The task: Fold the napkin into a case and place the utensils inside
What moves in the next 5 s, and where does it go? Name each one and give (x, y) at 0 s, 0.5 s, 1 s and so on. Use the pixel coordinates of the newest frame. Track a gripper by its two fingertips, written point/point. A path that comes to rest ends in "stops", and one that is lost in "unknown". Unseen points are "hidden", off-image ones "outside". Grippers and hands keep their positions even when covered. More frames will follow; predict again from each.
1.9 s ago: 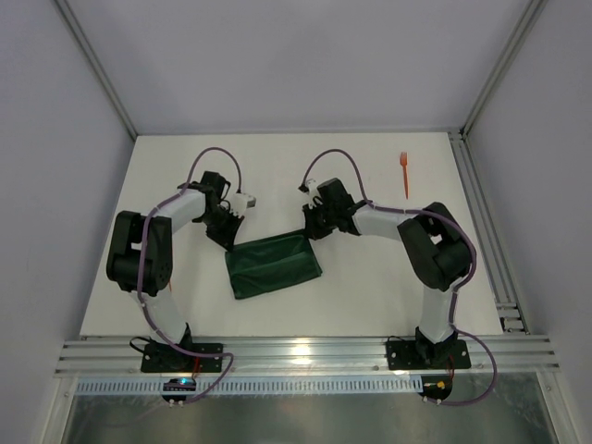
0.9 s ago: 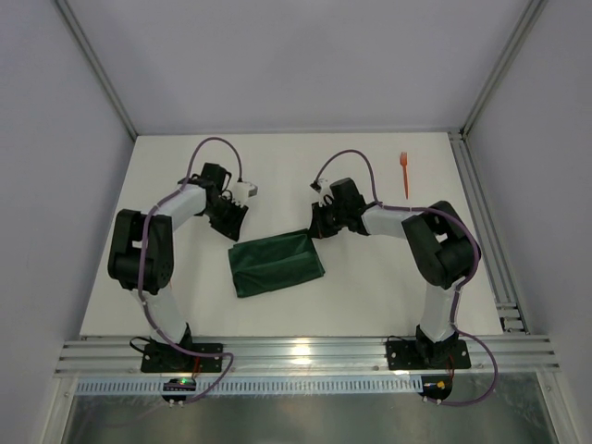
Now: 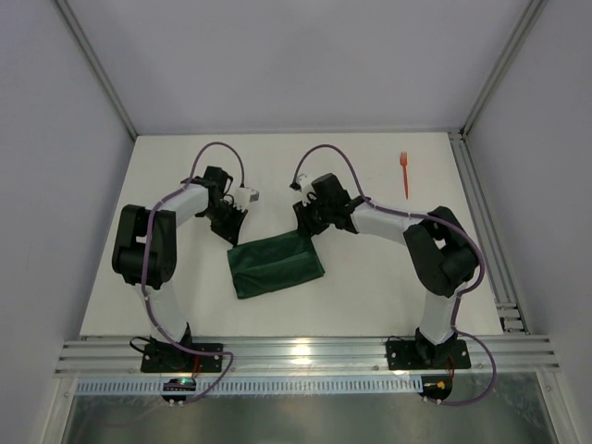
dark green napkin: (275, 265) (274, 266) (277, 264) (279, 263) (279, 263) (279, 263) (279, 264) (278, 270) (276, 278) (276, 279) (274, 273)
robot's left gripper: (237, 244)/(237, 244) (238, 245)/(238, 245) (238, 246)/(238, 246) (233, 243)/(239, 246) (237, 243)/(247, 251) (240, 248)/(249, 255) (251, 258)/(251, 258) (256, 269)/(256, 269) (260, 288)/(260, 288) (262, 293)/(262, 293) (253, 271)/(253, 271)
robot's right gripper: (299, 232)/(305, 228) (299, 235)/(304, 230) (304, 231)/(304, 231) (302, 234)/(307, 231) (304, 224)/(313, 217) (296, 270)/(299, 268) (294, 274)/(295, 274) (291, 274)/(291, 274) stops

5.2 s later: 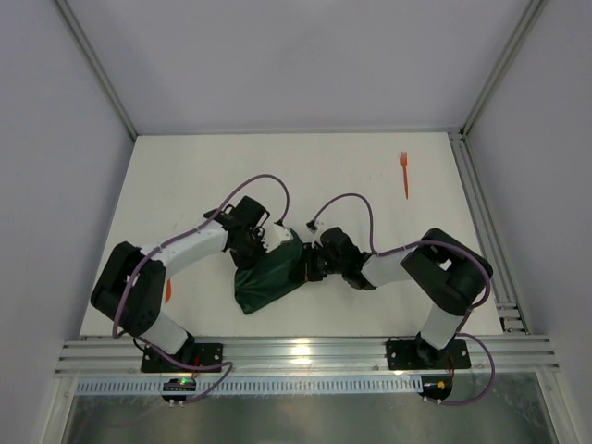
dark green napkin: (273, 271) (274, 269) (273, 260) (272, 258) (272, 259) (272, 259) (273, 259) (275, 259) stops
robot's left gripper: (251, 268)/(251, 268) (250, 262)/(250, 262) (251, 253)/(251, 253) (254, 273)/(254, 273) (250, 280)/(250, 280) (251, 280)/(251, 280) (252, 279)/(252, 279) (255, 275)/(255, 275) stops
robot's right gripper: (289, 276)/(289, 276) (277, 278)/(277, 278) (272, 268)/(272, 268) (268, 261)/(268, 261) (281, 262)/(282, 262) (298, 217)/(310, 217) (282, 223)/(290, 221) (295, 235)/(298, 233) (302, 248)/(305, 247) (312, 251)/(315, 249) (317, 251)/(321, 249)

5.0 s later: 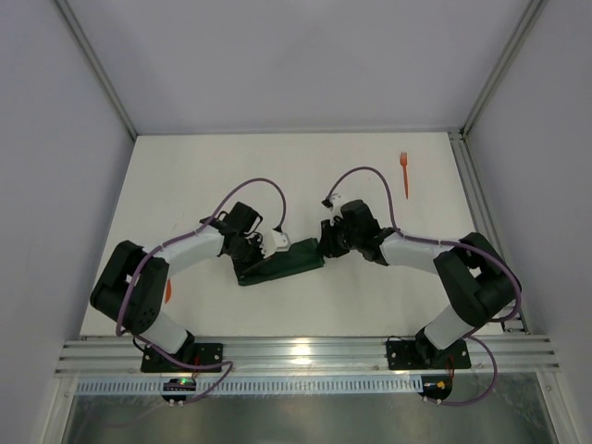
dark green napkin: (278, 261) (278, 262) (277, 264) (274, 267) (273, 268) (270, 263) (266, 260) (263, 263) stops
robot's left gripper: (255, 275)/(255, 275) (255, 275)/(255, 275) (252, 276)/(252, 276) (250, 282)/(250, 282) (250, 281)/(250, 281) (250, 280)/(250, 280) (252, 274)/(252, 274) (249, 289)/(249, 289) (250, 289)/(250, 289) (252, 289)/(252, 291) (259, 270)/(260, 279)
robot's right gripper: (317, 250)/(321, 249) (321, 257)/(321, 257) (320, 257)/(320, 257) (319, 257)/(325, 254) (300, 278)/(301, 277) (293, 271)/(293, 271) (290, 259)/(290, 259) (284, 269)/(287, 266) (265, 267)/(266, 265) (265, 261)/(265, 261) (266, 260)/(266, 260)

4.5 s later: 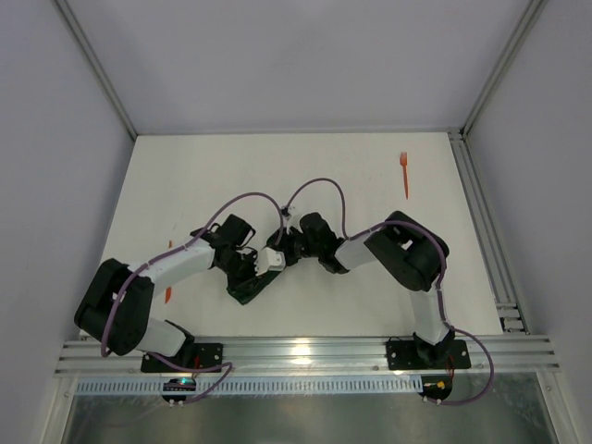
robot's left gripper: (252, 290)/(253, 293) (255, 268)/(257, 278) (250, 270)/(252, 289) (253, 274)/(254, 283) (251, 270)/(252, 278) (250, 269)/(251, 274) (250, 269)/(250, 269) (249, 268)/(251, 286) (254, 275)/(254, 277) (253, 271)/(253, 274) (251, 274)/(252, 294)

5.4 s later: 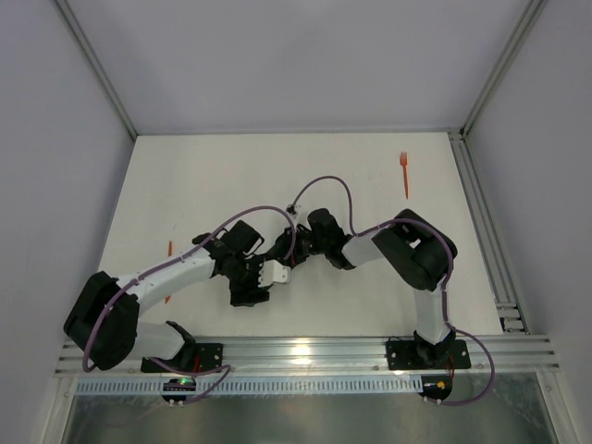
robot's left gripper: (254, 282)/(253, 305) (259, 283)/(259, 295) (259, 288)/(259, 288) (257, 277)/(257, 277) (255, 278)/(255, 278) (253, 280)/(253, 280) (253, 279)/(253, 279) (253, 279)/(253, 279) (252, 278)/(252, 278) (252, 278)/(252, 278) (248, 271)/(251, 281)
robot's right gripper: (273, 260)/(273, 260) (273, 260)/(273, 260) (274, 260)/(274, 260) (274, 261)/(276, 260) (277, 269)/(281, 261) (281, 294)/(283, 275) (272, 289)/(276, 268) (262, 283)/(266, 262) (258, 288)/(259, 268) (258, 282)/(259, 274) (259, 278)/(259, 277)

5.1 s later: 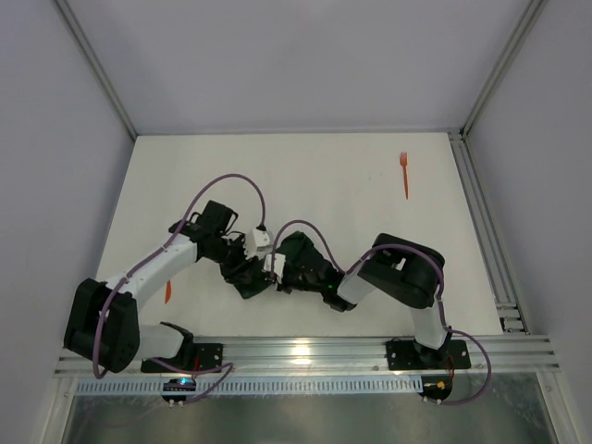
robot's left gripper: (248, 271)/(251, 281) (242, 248)/(246, 256) (247, 249)/(254, 259) (249, 261)/(254, 276) (248, 259)/(256, 276) (252, 263)/(256, 271) (252, 266)/(252, 266) (249, 264)/(249, 264) (249, 265)/(249, 265) (248, 265)/(251, 271) (248, 258)/(249, 273)
robot's right gripper: (258, 277)/(259, 276) (258, 274)/(258, 274) (259, 267)/(259, 267) (258, 262)/(258, 262) (258, 260)/(258, 260) (257, 258)/(257, 258) (258, 266)/(260, 257) (253, 270)/(258, 250) (253, 266)/(259, 250) (258, 258)/(258, 258) (256, 256)/(256, 256)

